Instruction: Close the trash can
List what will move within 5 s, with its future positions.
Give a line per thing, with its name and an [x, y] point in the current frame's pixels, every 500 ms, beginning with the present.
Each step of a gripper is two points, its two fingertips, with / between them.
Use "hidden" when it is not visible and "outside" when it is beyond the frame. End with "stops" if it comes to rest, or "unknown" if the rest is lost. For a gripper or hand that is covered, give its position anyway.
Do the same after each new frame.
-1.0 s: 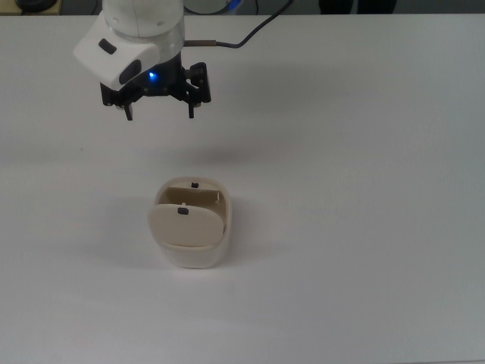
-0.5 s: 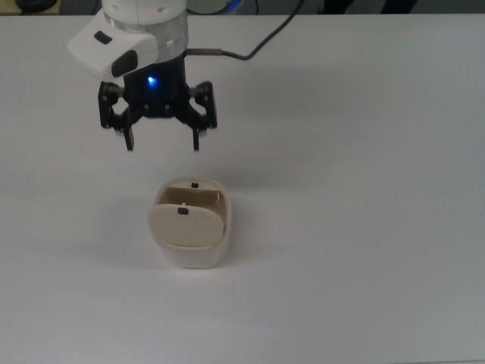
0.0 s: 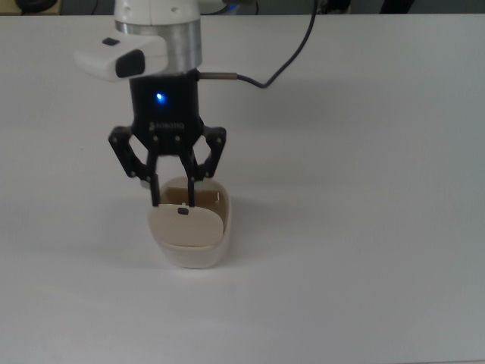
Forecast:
beige trash can lid: [186, 225] [186, 225] [186, 224] [189, 213] [190, 212] [192, 212] stops
gripper: [155, 202]/[192, 202] [191, 228]/[191, 228] [189, 229]/[189, 229] [162, 216]/[162, 216] [172, 210]/[172, 210] [179, 209]/[180, 209] [180, 210]/[180, 210] [183, 210]/[184, 210] [175, 210]/[175, 210] [180, 202]/[181, 202] [204, 202]/[204, 201]

